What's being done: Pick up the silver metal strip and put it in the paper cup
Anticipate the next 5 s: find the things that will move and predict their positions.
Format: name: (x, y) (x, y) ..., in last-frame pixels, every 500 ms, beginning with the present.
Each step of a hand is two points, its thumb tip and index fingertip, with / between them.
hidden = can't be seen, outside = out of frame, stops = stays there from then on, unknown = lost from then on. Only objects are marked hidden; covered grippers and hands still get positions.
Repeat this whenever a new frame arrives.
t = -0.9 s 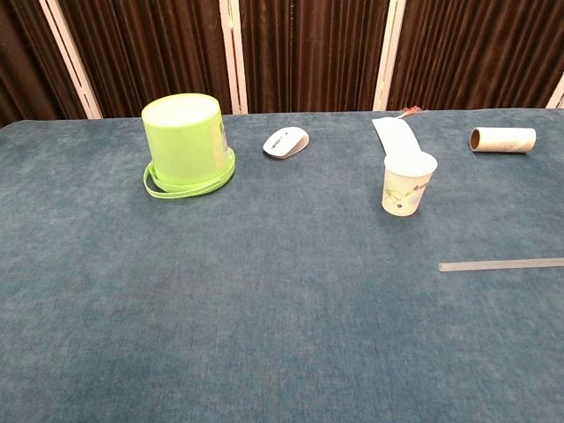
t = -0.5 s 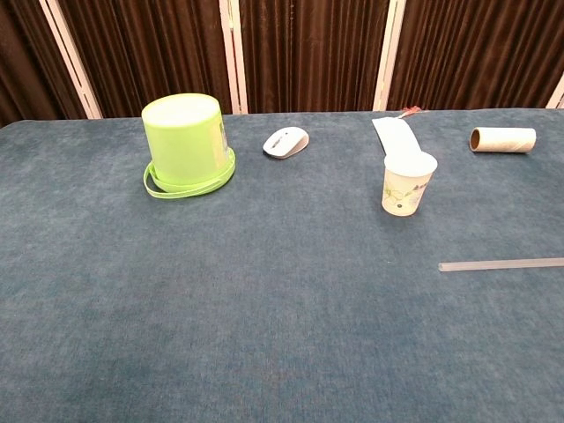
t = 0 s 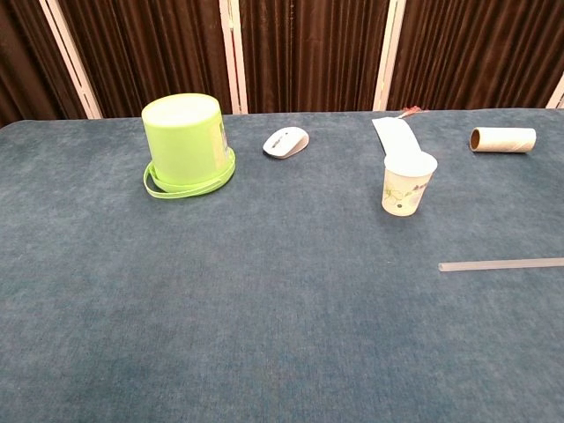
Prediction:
silver straw-like strip: (505, 264) (505, 264) (505, 264) (505, 264) (505, 264) (505, 264) (506, 264) (502, 264) (483, 220) (471, 115) (452, 70)
right robot hand: outside outside outside (478, 264)/(474, 237) (475, 269)/(473, 246) (484, 274)/(484, 255) (486, 272)/(486, 258) (483, 270)/(484, 259) (463, 220)/(465, 209) (459, 93)/(466, 87) (447, 42)/(455, 40)

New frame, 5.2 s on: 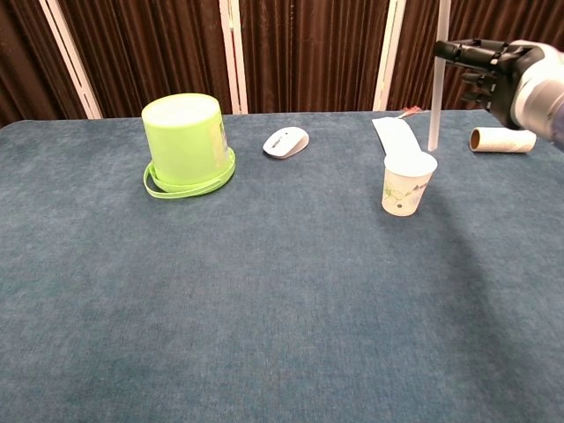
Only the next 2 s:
silver straw-like strip: (439, 73) (420, 92) (408, 107) (405, 140) (390, 152)
right robot hand: (436, 49)/(443, 48) (417, 73)/(424, 71) (405, 87)/(412, 86) (405, 93)/(414, 90) (413, 87)/(422, 84)

